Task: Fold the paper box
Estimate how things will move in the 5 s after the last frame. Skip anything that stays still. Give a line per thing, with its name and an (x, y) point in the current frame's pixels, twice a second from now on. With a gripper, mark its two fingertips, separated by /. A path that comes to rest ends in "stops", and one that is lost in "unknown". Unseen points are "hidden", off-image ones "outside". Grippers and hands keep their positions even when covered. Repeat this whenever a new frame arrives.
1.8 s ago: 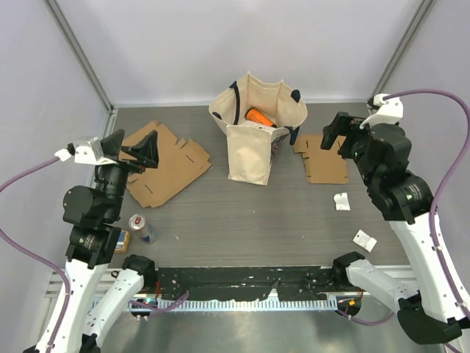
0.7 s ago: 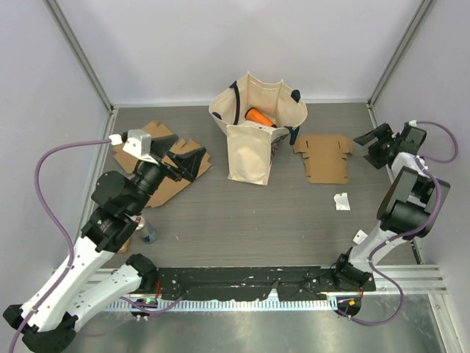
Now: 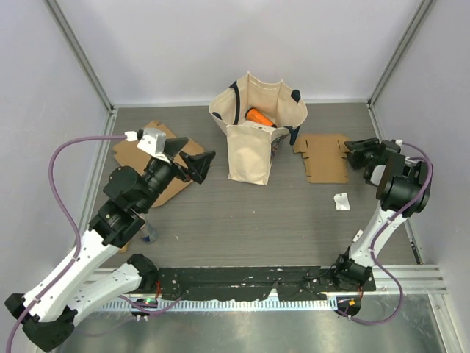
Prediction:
small brown cardboard box blank: (324, 157) (340, 135) (330, 137) (300, 174) (284, 195) (275, 198) (265, 205) (239, 230) (237, 239) (239, 239) (241, 233)
robot's left gripper: (189, 138)/(214, 151) (192, 139)/(217, 151) (189, 144)/(215, 145) (211, 174)/(228, 163) (237, 189)/(246, 170) (234, 192)/(242, 172) (234, 185)/(235, 185) (225, 214)/(225, 214) (226, 220)/(226, 220) (227, 220)/(227, 220) (207, 175)/(219, 180)
robot's right gripper: (345, 143)/(347, 153) (343, 133)/(343, 133) (348, 81)/(348, 81) (285, 150)/(285, 150) (255, 177)/(256, 177) (242, 187)/(242, 186) (238, 198)/(253, 181) (258, 185)/(269, 169) (248, 211)/(249, 198) (247, 212)/(246, 209) (254, 195)/(254, 195)

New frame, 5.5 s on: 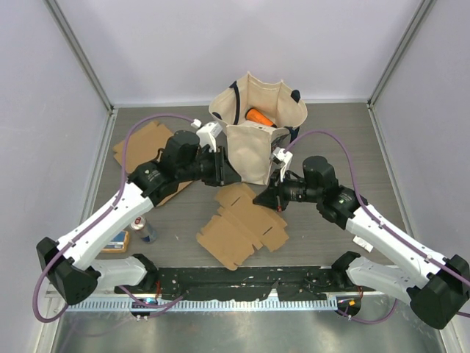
small brown cardboard box blank: (242, 227) (242, 227) (240, 224) (237, 227) (235, 224) (233, 221) (232, 217) (232, 213) stops
robot's left gripper: (237, 177)/(241, 178) (245, 181)/(248, 182) (249, 188)/(255, 189) (247, 170)/(255, 171) (246, 180)/(250, 181) (246, 183)/(250, 184) (236, 182)/(245, 183) (205, 189)/(207, 189) (214, 194)/(216, 194) (207, 190)/(210, 190) (219, 199)/(222, 199)
robot's right gripper: (254, 201)/(254, 201) (253, 201)/(253, 201) (252, 197)/(252, 197) (249, 203)/(249, 202) (247, 198)/(247, 198) (245, 196)/(245, 196) (245, 192)/(245, 192) (250, 190)/(251, 190) (248, 190)/(249, 189) (248, 190)/(248, 190) (248, 186)/(248, 186)

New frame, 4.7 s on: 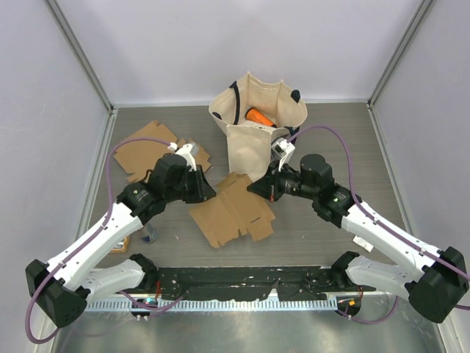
small brown cardboard box blank: (232, 210) (235, 214) (239, 218) (242, 222) (241, 223) (238, 223) (239, 223) (238, 222) (236, 219) (238, 217) (241, 214)
robot's left gripper: (214, 193)/(216, 193) (210, 198)/(222, 198) (229, 192)/(234, 186) (227, 195)/(230, 184) (231, 191)/(233, 185) (233, 196)/(236, 190) (237, 194)/(237, 194) (232, 197)/(233, 197) (231, 193)/(231, 193) (235, 190)/(235, 190) (236, 191)/(236, 191)
robot's right gripper: (248, 188)/(248, 188) (245, 194)/(245, 194) (248, 196)/(248, 195) (248, 198)/(248, 197) (243, 198)/(244, 198) (240, 197)/(241, 197) (240, 199)/(242, 196) (245, 207)/(256, 202) (249, 204)/(256, 214) (250, 199)/(251, 210) (258, 200)/(258, 207)

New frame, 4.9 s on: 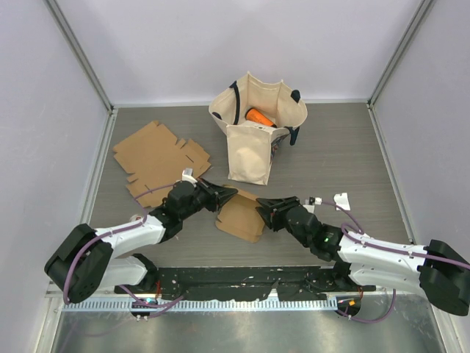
small brown cardboard box blank: (241, 214) (240, 214) (247, 213) (252, 212) (255, 208) (257, 203) (261, 202) (261, 202) (263, 200) (258, 207) (257, 206)
robot's left gripper: (236, 190)/(236, 190) (236, 191)/(236, 191) (233, 197)/(235, 191) (210, 198)/(217, 192) (213, 200)/(224, 196) (216, 201)/(227, 197) (223, 186)/(235, 184) (228, 186)/(238, 187) (240, 179)/(240, 179) (235, 188)/(235, 188) (233, 187)/(233, 187)
robot's right gripper: (257, 200)/(257, 207) (257, 199)/(258, 203) (256, 198)/(256, 199) (264, 201)/(264, 201) (269, 195)/(269, 200) (268, 190)/(268, 195) (265, 169)/(279, 176) (264, 182)/(280, 185) (263, 182)/(276, 191) (267, 184)/(271, 200) (266, 175)/(267, 187)

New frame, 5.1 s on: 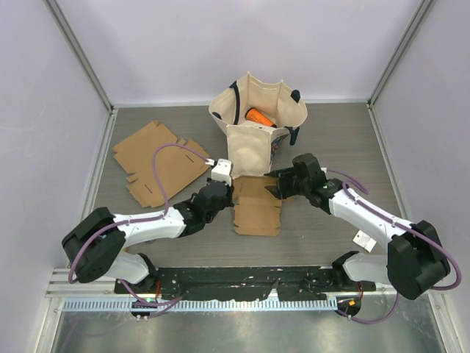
robot's left gripper: (233, 186)/(233, 186) (233, 187)/(234, 187) (233, 186)/(234, 187) (218, 191)/(228, 192) (217, 201)/(224, 202) (235, 203)/(238, 204) (224, 201)/(231, 202) (227, 197)/(236, 200) (232, 195)/(239, 198) (231, 195)/(239, 197) (226, 196)/(237, 199)
robot's right gripper: (266, 176)/(267, 187) (263, 176)/(263, 184) (261, 178)/(261, 178) (262, 184)/(262, 184) (262, 182)/(262, 182) (256, 185)/(256, 185) stops

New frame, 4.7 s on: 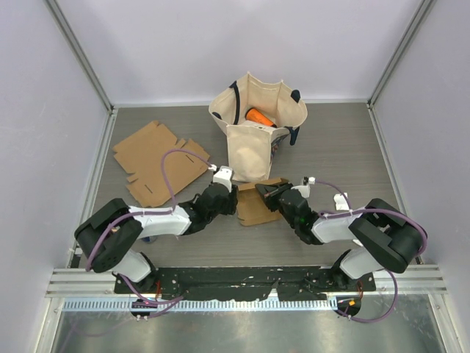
small brown cardboard box blank: (261, 201) (260, 201) (259, 201) (259, 201) (255, 203) (253, 204) (253, 204) (253, 204) (246, 207) (240, 208) (239, 208)
robot's left gripper: (228, 198)/(237, 200) (228, 193)/(239, 196) (234, 189)/(240, 191) (235, 185)/(235, 185) (230, 187)/(233, 187) (226, 188)/(239, 189) (231, 191)/(237, 192) (234, 186)/(235, 186) (225, 192)/(226, 192) (218, 192)/(219, 192) (216, 193)/(217, 193)
robot's right gripper: (257, 186)/(257, 186) (257, 186)/(257, 186) (255, 186)/(255, 186) (253, 185)/(253, 185) (251, 186)/(251, 186) (251, 188)/(252, 189) (251, 188)/(251, 188) (252, 186)/(252, 187) (246, 189)/(249, 197) (254, 192)/(269, 193) (254, 193)/(265, 193)

